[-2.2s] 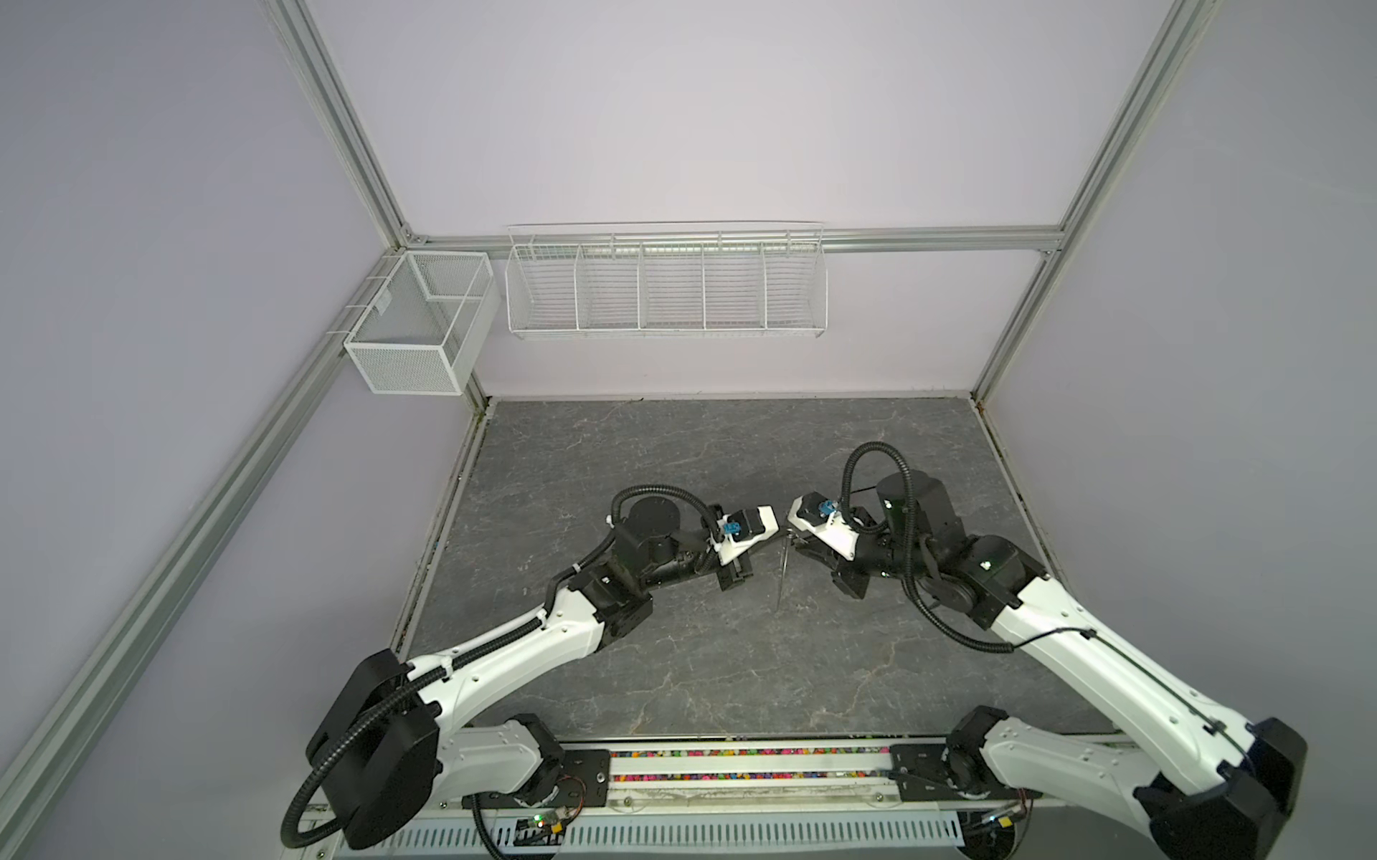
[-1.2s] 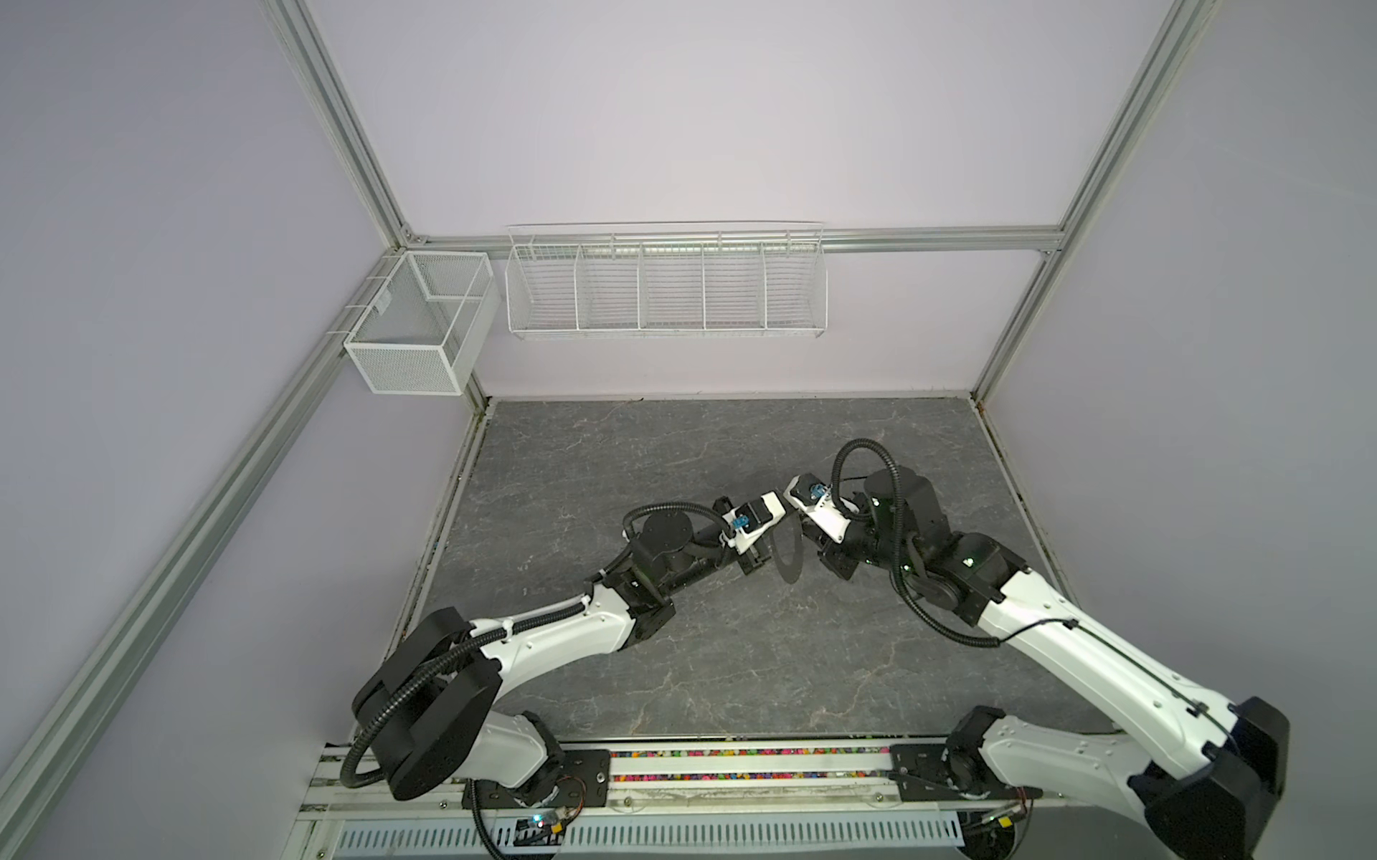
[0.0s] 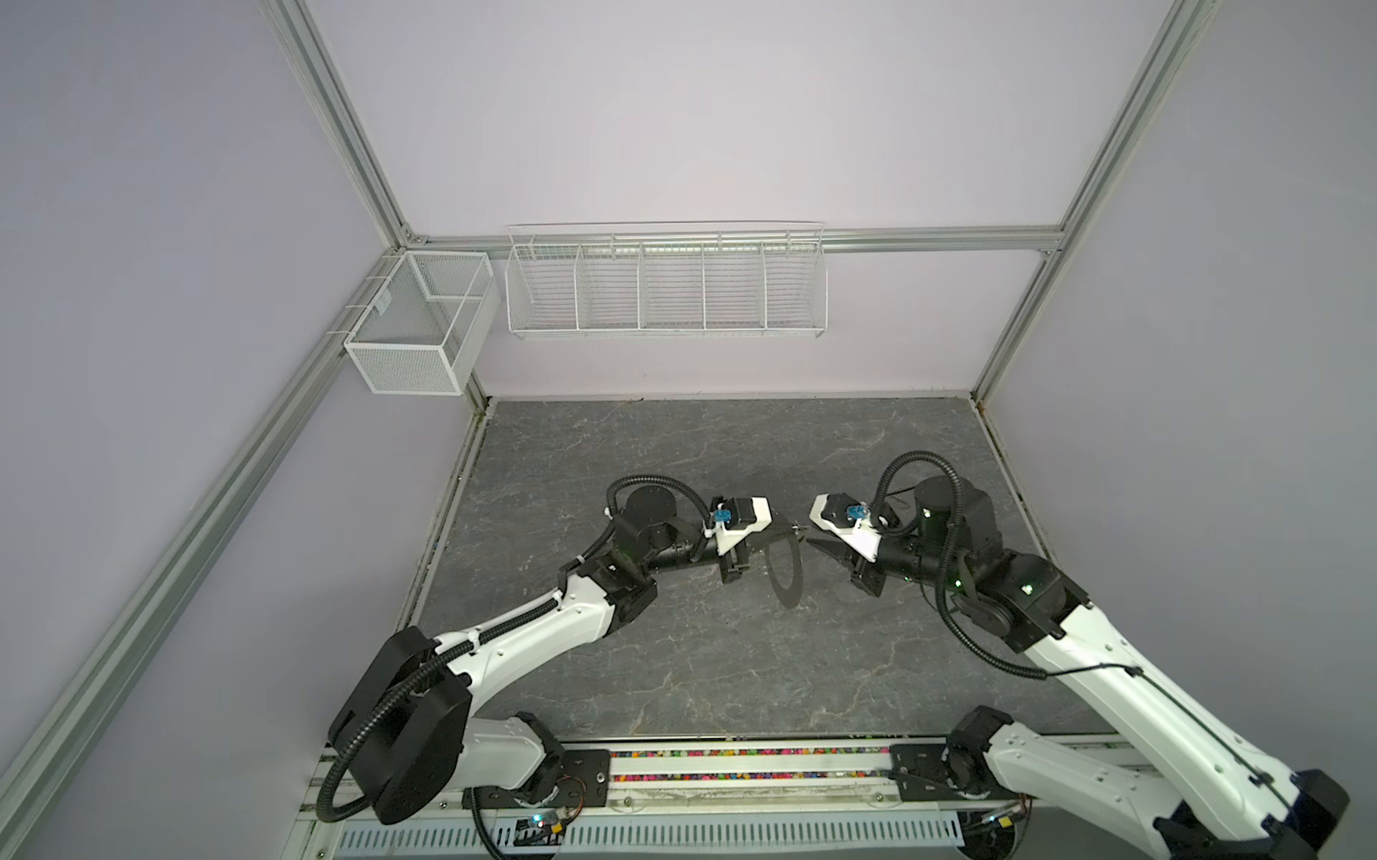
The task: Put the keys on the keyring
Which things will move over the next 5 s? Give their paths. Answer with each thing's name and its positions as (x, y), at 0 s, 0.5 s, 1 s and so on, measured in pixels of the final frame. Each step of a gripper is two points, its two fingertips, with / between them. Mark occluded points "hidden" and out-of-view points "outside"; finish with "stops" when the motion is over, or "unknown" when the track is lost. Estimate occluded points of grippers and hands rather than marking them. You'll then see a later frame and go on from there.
flat metal disc keyring: (783, 568) (787, 578) (790, 587) (790, 587) (783, 589) (791, 589) (793, 587) (791, 584) (791, 588) stops
robot's left gripper: (792, 528)/(792, 531) (790, 539)/(791, 541) (786, 548)/(786, 550) (786, 549)/(786, 552) (788, 550)/(788, 552) (789, 550)/(789, 552) (782, 523)/(783, 540) (780, 525)/(781, 542) (788, 544)/(787, 562) stops
robot's right gripper: (809, 540)/(814, 527) (805, 540)/(807, 532) (799, 551)/(800, 542) (798, 560)/(799, 551) (798, 558)/(799, 550) (797, 556)/(798, 552) (799, 551)/(800, 549) (805, 563)/(805, 562) stops

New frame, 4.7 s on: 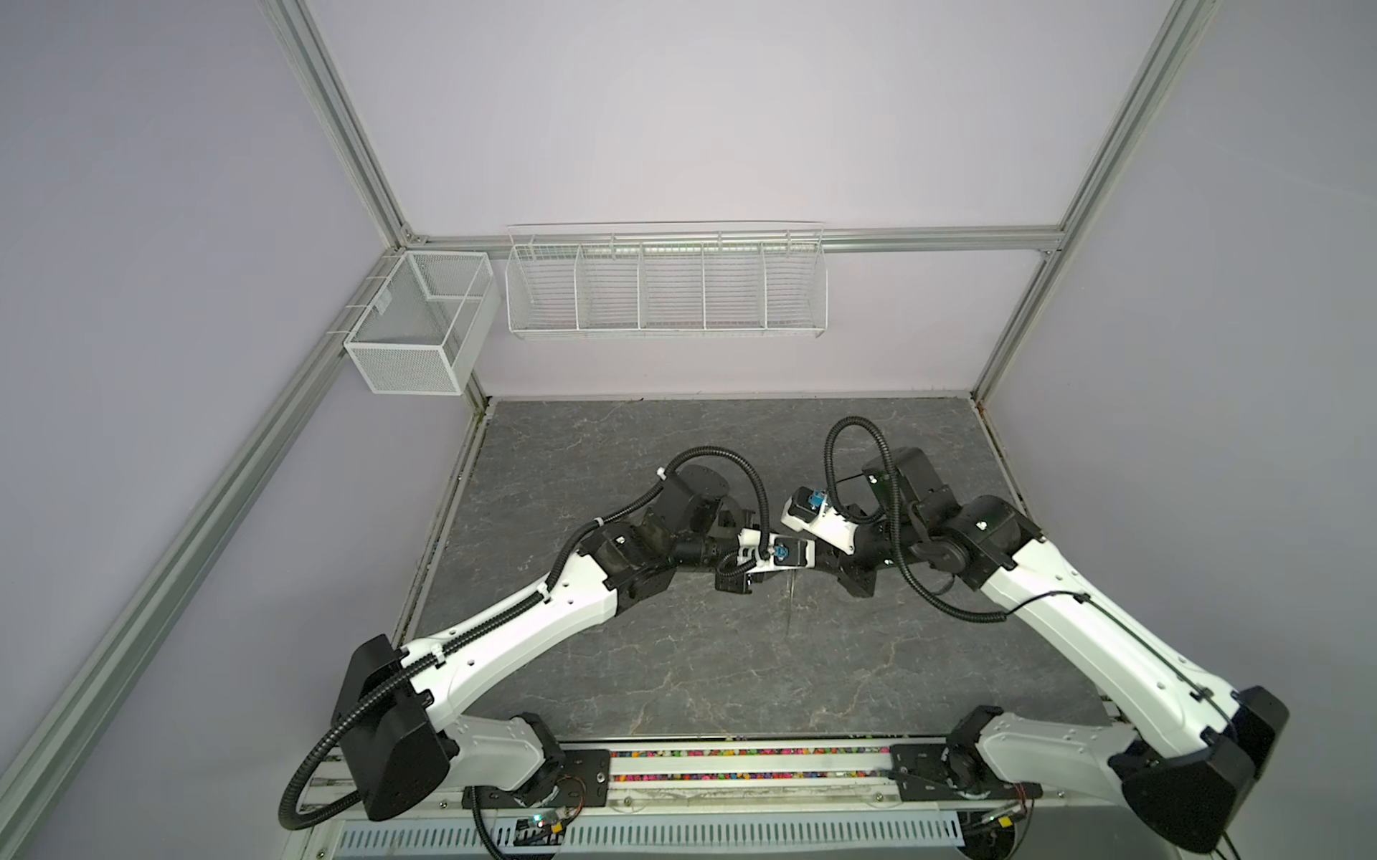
flat metal disc keyring: (790, 593) (790, 595) (790, 592) (796, 590) (803, 596) (803, 591) (796, 585) (794, 575) (796, 560) (799, 544) (800, 545)
robot's left gripper: (792, 546)/(792, 563) (793, 546)/(793, 557) (793, 552)/(793, 555) (800, 552)/(800, 555) (802, 552)/(802, 554) (803, 556)/(803, 558) (799, 547)/(799, 549) (798, 538)/(799, 541) (800, 521)/(800, 523) (801, 503)/(801, 505) (798, 504)/(799, 506)
robot's right gripper: (802, 563)/(802, 561) (801, 560)/(801, 558) (802, 559)/(803, 557) (825, 558)/(831, 539) (811, 563)/(820, 535) (803, 566)/(808, 548) (811, 559)/(811, 556) (812, 556)/(812, 555) (810, 546)/(810, 545) (808, 526)/(808, 525) (808, 528)/(815, 515)

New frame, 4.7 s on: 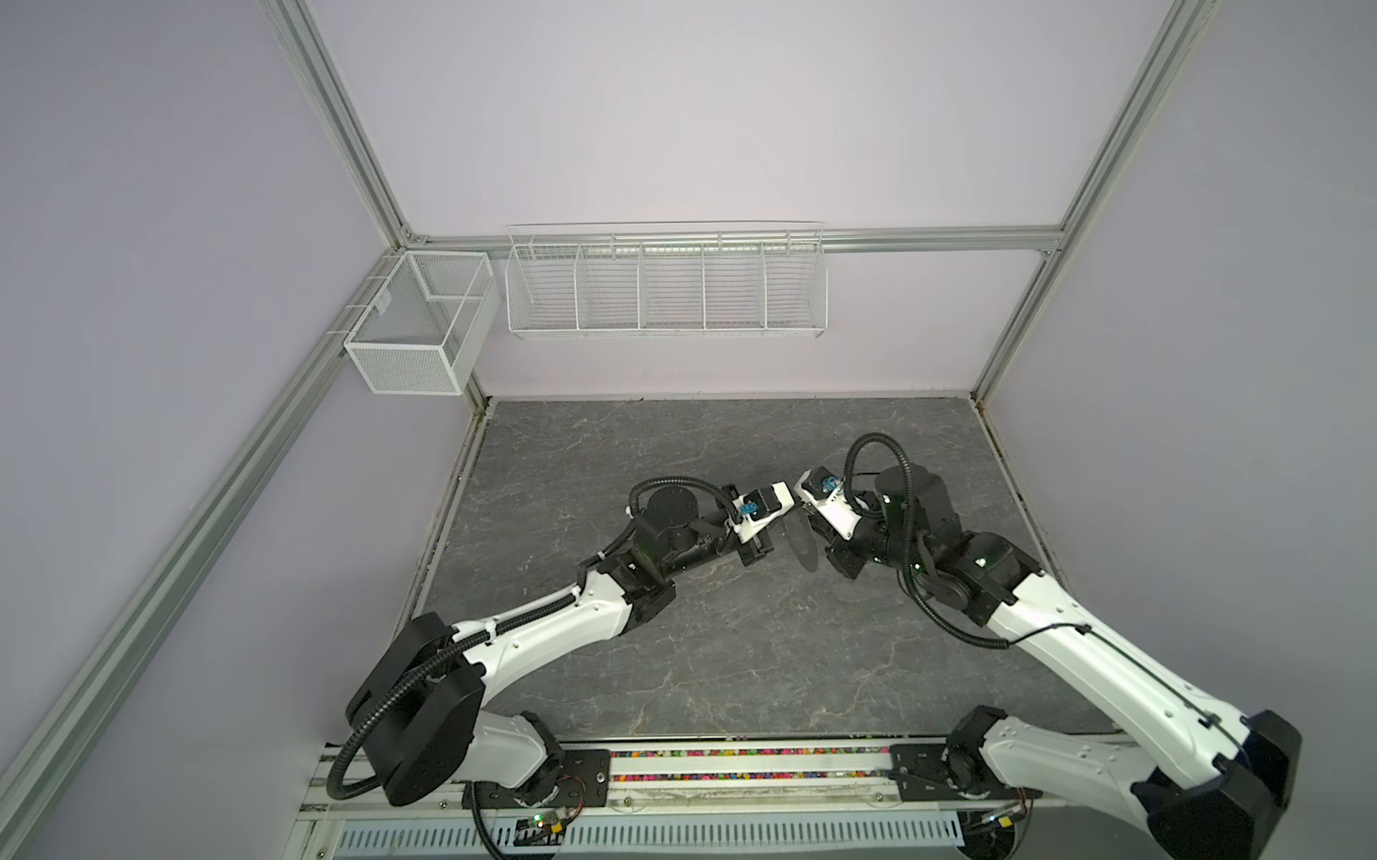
flat metal disc keyring: (800, 537) (800, 550) (799, 562) (798, 574) (800, 572) (802, 569) (801, 565) (799, 566) (800, 576) stops
robot's left gripper: (800, 500)/(801, 502) (799, 509)/(800, 511) (800, 526)/(800, 528) (800, 534)/(800, 536) (800, 536)/(801, 538) (801, 533)/(802, 536) (801, 514)/(802, 517) (801, 525)/(802, 527) (803, 537)/(803, 539) stops
robot's right gripper: (806, 521)/(807, 519) (812, 535)/(822, 514) (819, 537)/(824, 521) (813, 541)/(816, 530) (815, 540)/(817, 528) (812, 539)/(812, 536) (805, 535)/(805, 533) (828, 536)/(833, 522) (809, 550)/(815, 526) (806, 559)/(809, 542) (803, 556)/(804, 553)

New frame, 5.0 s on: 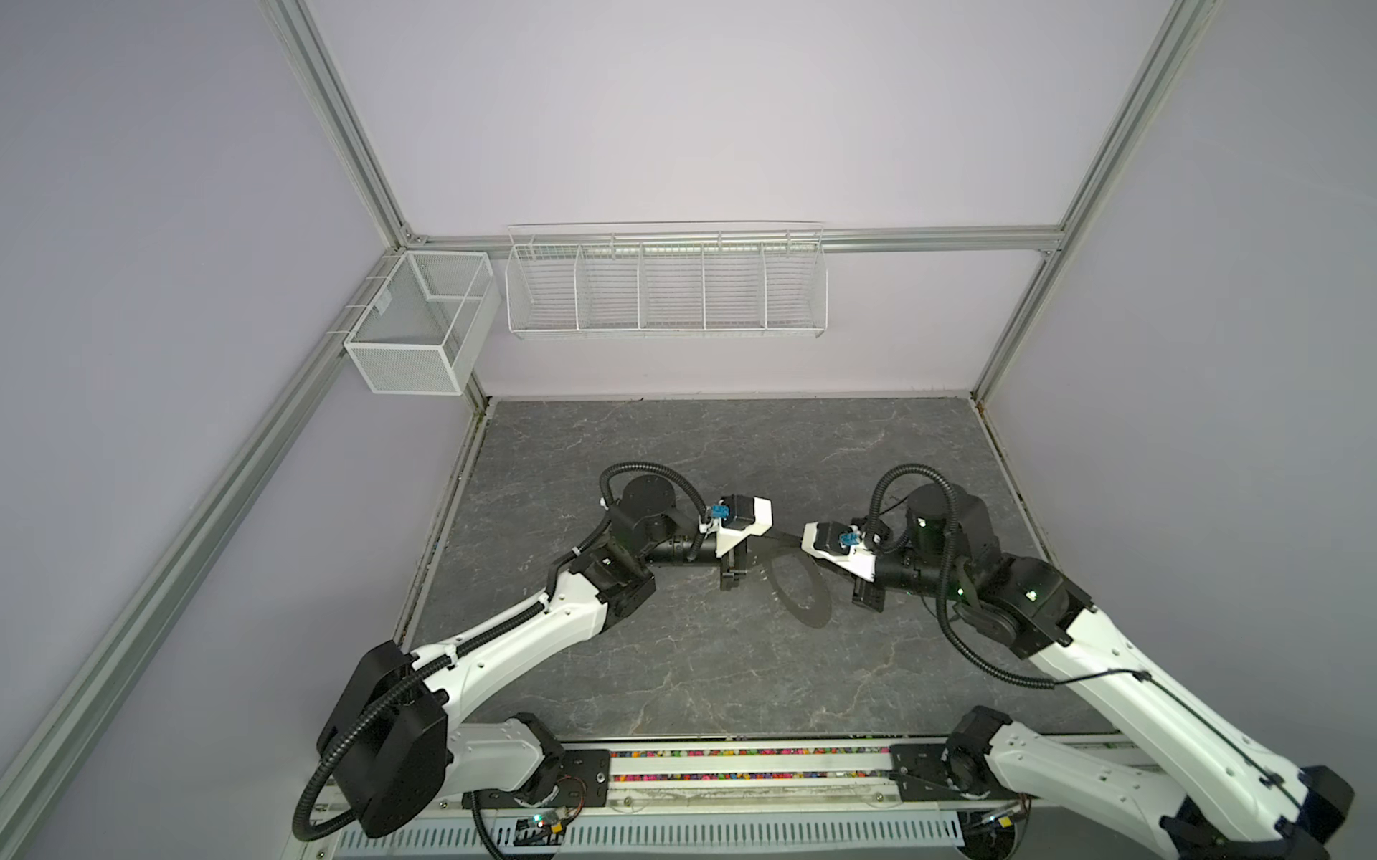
small black-headed key: hidden hidden (798, 529) (798, 531) (807, 537) (805, 533) (814, 539) (815, 551) (815, 559) hidden hidden
robot's right gripper: (803, 556)/(804, 553) (799, 547)/(799, 546) (813, 546)/(817, 529) (825, 551)/(827, 537) (809, 541)/(811, 531) (806, 536)/(806, 532) (812, 541)/(812, 539) (817, 551)/(817, 549) (816, 559)/(816, 558) (813, 559)/(813, 558) (816, 557)/(819, 540)

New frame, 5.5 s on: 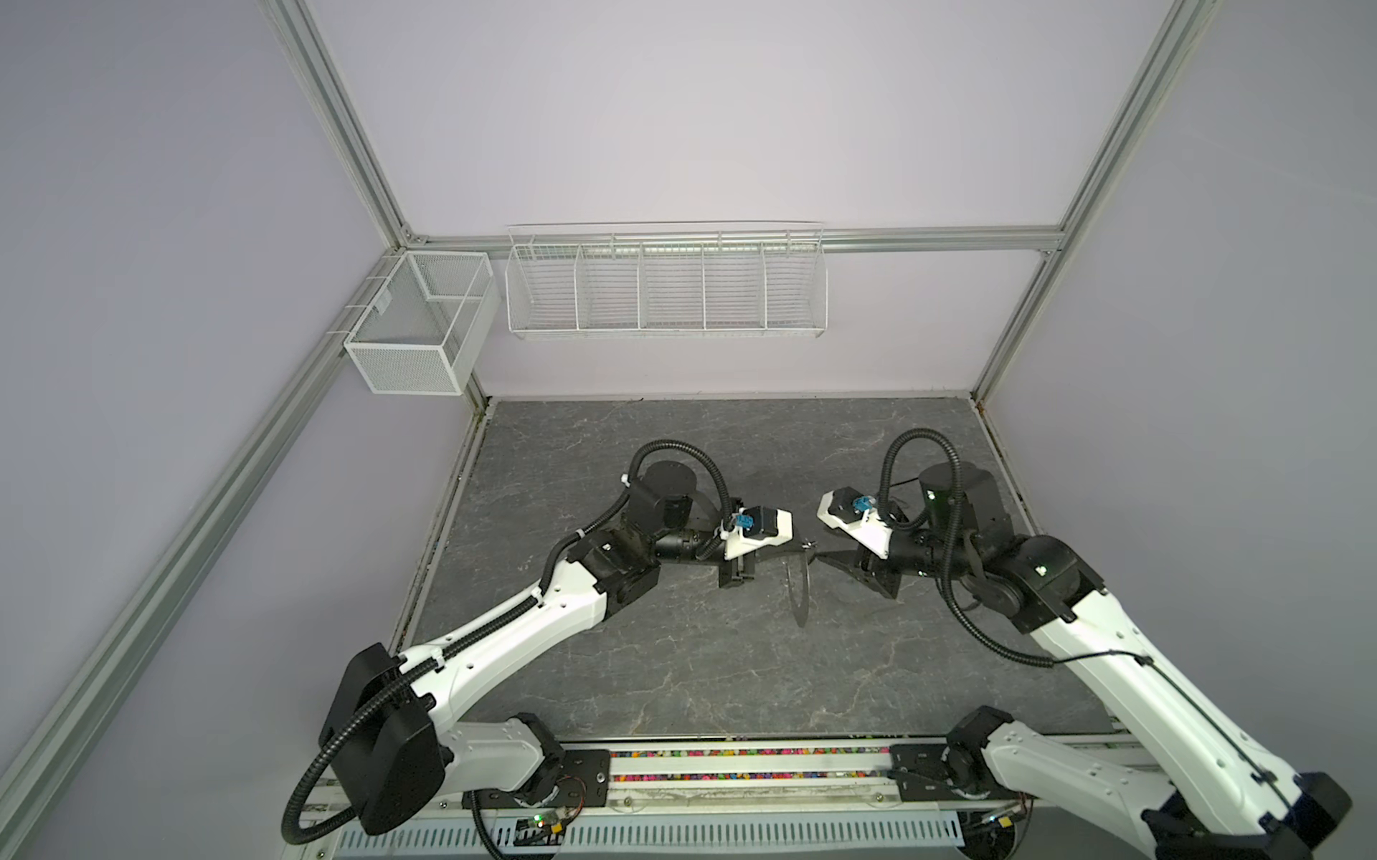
flat metal disc keyring: (798, 587) (804, 581) (807, 573) (800, 560) (799, 555) (800, 548) (799, 547) (795, 551) (796, 555) (788, 561) (742, 550)
robot's left gripper: (802, 546)/(802, 549) (803, 544)/(803, 546) (798, 539)/(798, 541) (796, 521)/(797, 523) (799, 508)/(800, 510) (801, 504)/(802, 506) (801, 503)/(802, 505) (800, 504)/(801, 506) (794, 513)/(795, 515) (779, 503)/(787, 519) (655, 454)/(712, 487)
robot's right gripper: (819, 555)/(826, 530) (802, 555)/(806, 532) (804, 547)/(804, 545) (804, 539)/(804, 537) (803, 527)/(803, 526) (801, 516)/(801, 514) (805, 512)/(805, 511) (803, 517)/(804, 515) (820, 516)/(821, 515) (805, 518)/(805, 517) (750, 522)/(751, 521)

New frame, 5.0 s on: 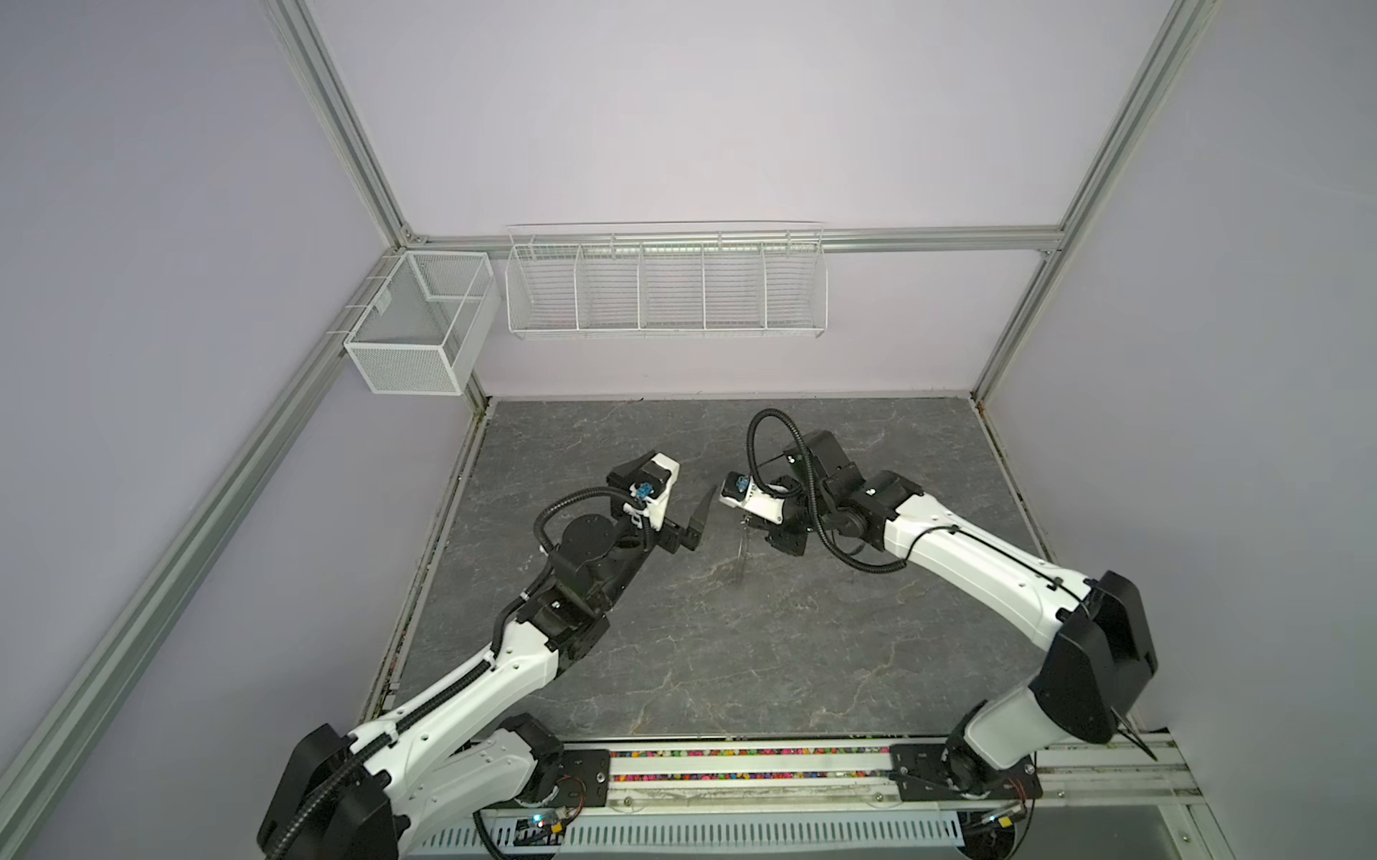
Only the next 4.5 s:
flat metal disc keyring: (742, 550) (735, 572) (754, 588) (762, 591) stops
robot's left gripper: (655, 454)/(712, 487) (635, 465)/(694, 484) (663, 469)/(711, 490) (678, 484)/(700, 495) (653, 497)/(671, 502) (653, 498)/(670, 502) stops
robot's right gripper: (751, 523)/(751, 521) (767, 565)/(767, 564) (815, 589)/(815, 588) (834, 582)/(837, 563) (749, 564)/(748, 549) (732, 583)/(728, 570) (724, 582)/(721, 568) (725, 582)/(725, 565) (725, 580)/(725, 571) (731, 578)/(731, 576)

